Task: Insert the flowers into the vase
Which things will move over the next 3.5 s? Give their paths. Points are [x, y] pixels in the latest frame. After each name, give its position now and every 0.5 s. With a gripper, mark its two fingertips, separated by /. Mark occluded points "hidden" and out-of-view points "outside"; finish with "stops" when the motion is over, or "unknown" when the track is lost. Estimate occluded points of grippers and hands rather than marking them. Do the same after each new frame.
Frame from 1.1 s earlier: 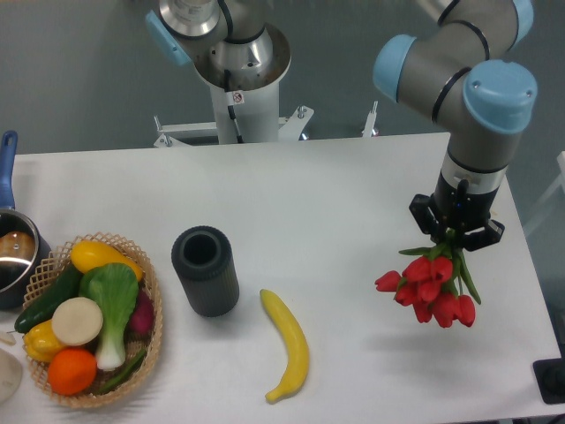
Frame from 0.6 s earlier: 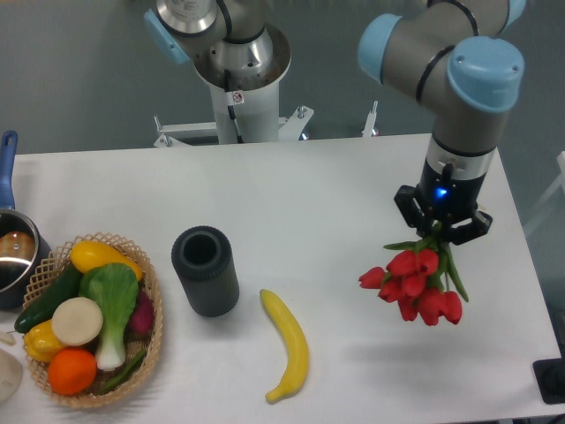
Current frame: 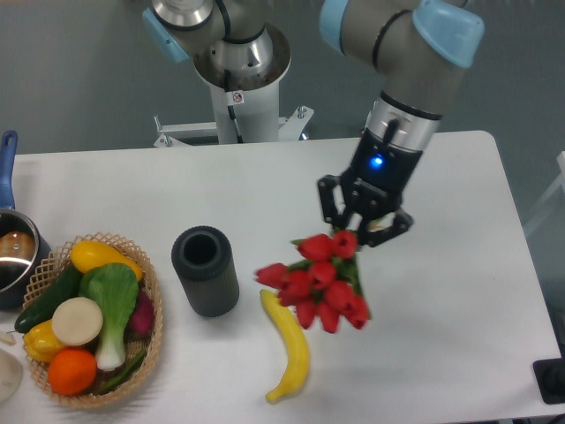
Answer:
red tulip bouquet: [321, 279] [257, 246] [217, 223] [208, 211] [203, 217] [194, 226] [185, 235] [179, 245]
gripper: [342, 254]/[342, 254] [251, 246]/[251, 246] [225, 213]/[223, 210] [212, 215]/[209, 211] [210, 219]/[207, 214] [203, 230]/[197, 222] [203, 247]/[187, 224] [233, 253]/[197, 209]

